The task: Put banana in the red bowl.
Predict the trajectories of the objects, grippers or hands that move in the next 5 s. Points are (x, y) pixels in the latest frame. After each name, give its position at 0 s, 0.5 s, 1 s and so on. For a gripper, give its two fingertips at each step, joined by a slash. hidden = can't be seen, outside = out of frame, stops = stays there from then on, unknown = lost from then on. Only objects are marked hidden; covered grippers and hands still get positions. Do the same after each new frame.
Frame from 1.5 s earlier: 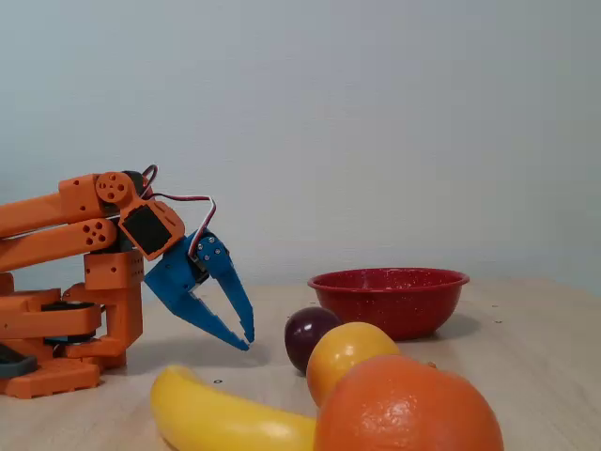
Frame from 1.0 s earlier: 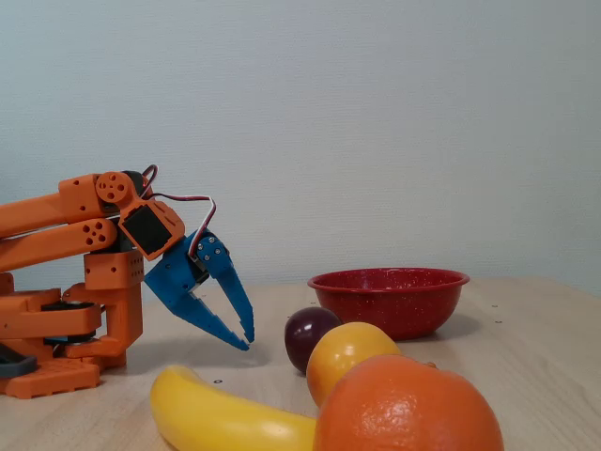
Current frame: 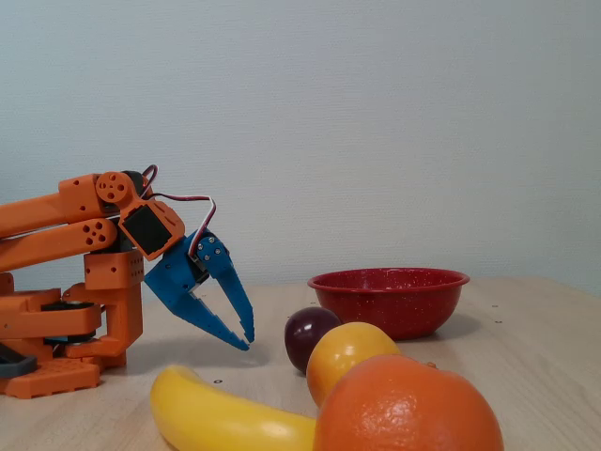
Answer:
gripper: (241, 364)/(241, 364) (241, 364)/(241, 364) (239, 337)/(239, 337) (235, 295)/(235, 295) (245, 275)/(261, 268) (212, 295)/(213, 294) (150, 336)/(150, 336) (143, 355)/(227, 340) (127, 410)/(234, 385) (126, 426)/(233, 394) (140, 433)/(232, 402)

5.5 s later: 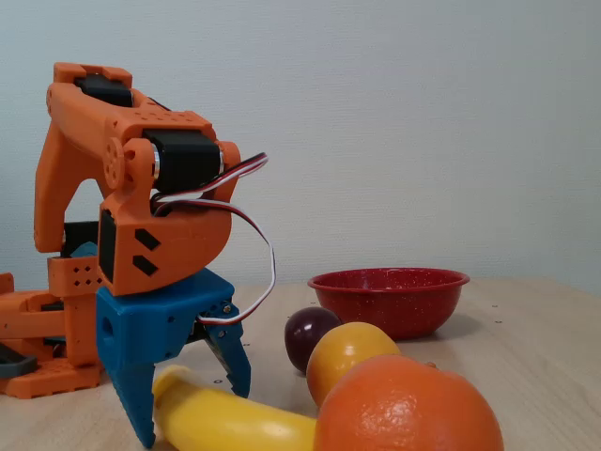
yellow banana: (253, 427) (254, 427) (255, 423) (255, 424) (260, 407) (265, 326) (332, 274) (353, 251) (374, 227) (388, 205) (378, 212)
gripper: (150, 447)/(235, 418) outside/(244, 437) outside/(216, 449) outside/(216, 447) (170, 442)/(222, 426) (179, 371)/(230, 359) (263, 324)/(304, 314) (323, 291)/(348, 283) (358, 254)/(373, 245) (369, 240)/(382, 227) (358, 247)/(372, 235)

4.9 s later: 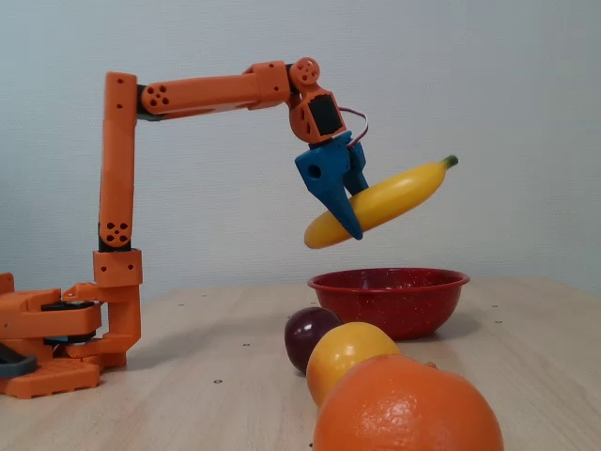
yellow banana: (378, 204) (375, 245) (374, 271) stops
gripper: (360, 239)/(373, 226) (355, 277)/(370, 267) (364, 275)/(380, 260) (372, 275)/(379, 267) (390, 261)/(390, 261) (378, 217)/(378, 216) (320, 210)/(320, 210) (264, 272)/(264, 272) (241, 320)/(241, 320) (232, 359)/(232, 359) (228, 367)/(228, 367)

